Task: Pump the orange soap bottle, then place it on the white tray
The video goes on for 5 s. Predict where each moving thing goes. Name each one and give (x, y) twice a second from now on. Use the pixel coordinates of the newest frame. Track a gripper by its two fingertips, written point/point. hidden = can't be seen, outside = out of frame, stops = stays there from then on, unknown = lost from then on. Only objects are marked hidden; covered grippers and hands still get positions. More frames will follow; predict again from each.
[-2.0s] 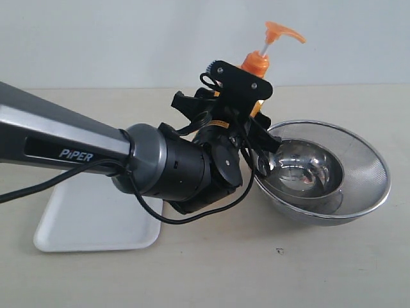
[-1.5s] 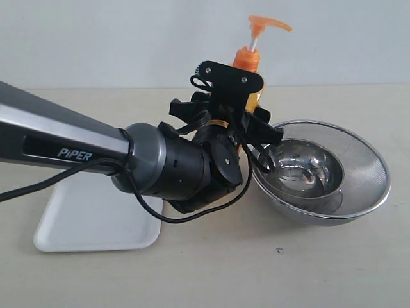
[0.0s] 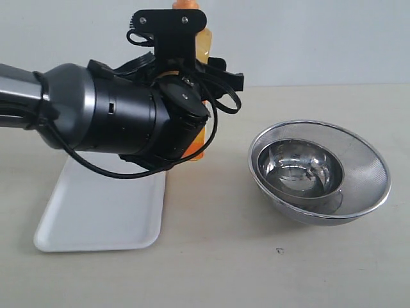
orange soap pump bottle: (182, 87) (158, 90) (137, 98) (115, 105) (94, 109) (81, 106) (86, 127) (94, 134) (94, 136) (94, 138) (94, 139)
robot's left gripper: (165, 67)/(208, 68) (139, 67)/(185, 69) (113, 76)/(160, 79) (95, 75)/(141, 86) (84, 76)/(125, 92) (63, 83)/(104, 94) (79, 99)/(112, 114) (88, 110)/(120, 124) (80, 110)/(113, 122) (85, 114)/(117, 125) (87, 111)/(120, 122)

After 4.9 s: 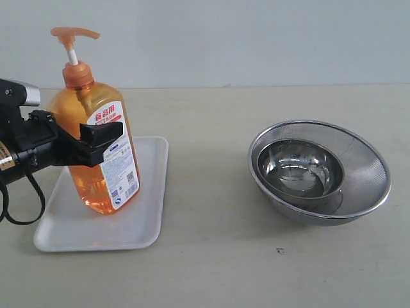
robot's left gripper: (87, 115)/(119, 126) (85, 99)/(125, 112) (68, 60)/(113, 79) (30, 56)/(82, 81) outside/(37, 45) outside/(7, 38) outside outside outside outside (3, 95)/(6, 96)
robot's right gripper: outside outside outside outside outside outside outside outside outside outside (213, 20)/(213, 20)

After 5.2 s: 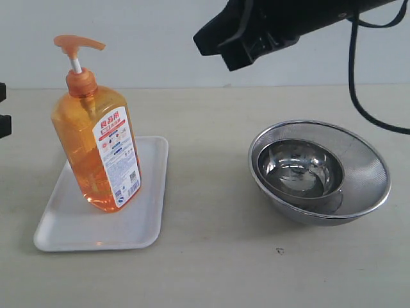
robot's left gripper: outside (7, 98)/(10, 98) (22, 111)/(24, 112) (38, 120)/(40, 121) (42, 122)/(44, 123) (49, 132)/(51, 133) (48, 126)/(50, 127) (56, 133)/(58, 133) (63, 137)/(64, 138) (65, 138)/(66, 139) (68, 139)/(70, 140)
robot's right gripper: (199, 42)/(199, 42) (195, 76)/(195, 76) (170, 102)/(170, 102) (139, 131)/(139, 131) (138, 130)/(138, 130) (139, 129)/(139, 129) (134, 116)/(134, 116) (134, 136)/(134, 136) (130, 121)/(130, 121) (129, 129)/(129, 129) (131, 129)/(131, 129)

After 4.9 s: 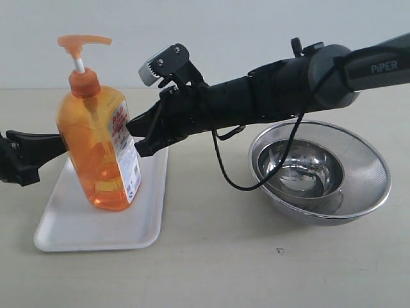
robot's left gripper: (67, 139)/(69, 140) (71, 139)/(72, 140) (71, 139)/(72, 140) (65, 142)/(66, 143) (43, 119)/(45, 120) (10, 83)/(12, 84) outside outside outside outside outside
robot's right gripper: (131, 129)/(131, 129) (131, 129)/(131, 129) (131, 129)/(131, 129) (133, 129)/(133, 129) (146, 109)/(146, 109) (149, 85)/(149, 85) (164, 69)/(164, 69) (196, 59)/(196, 59) (233, 26)/(234, 26) outside outside

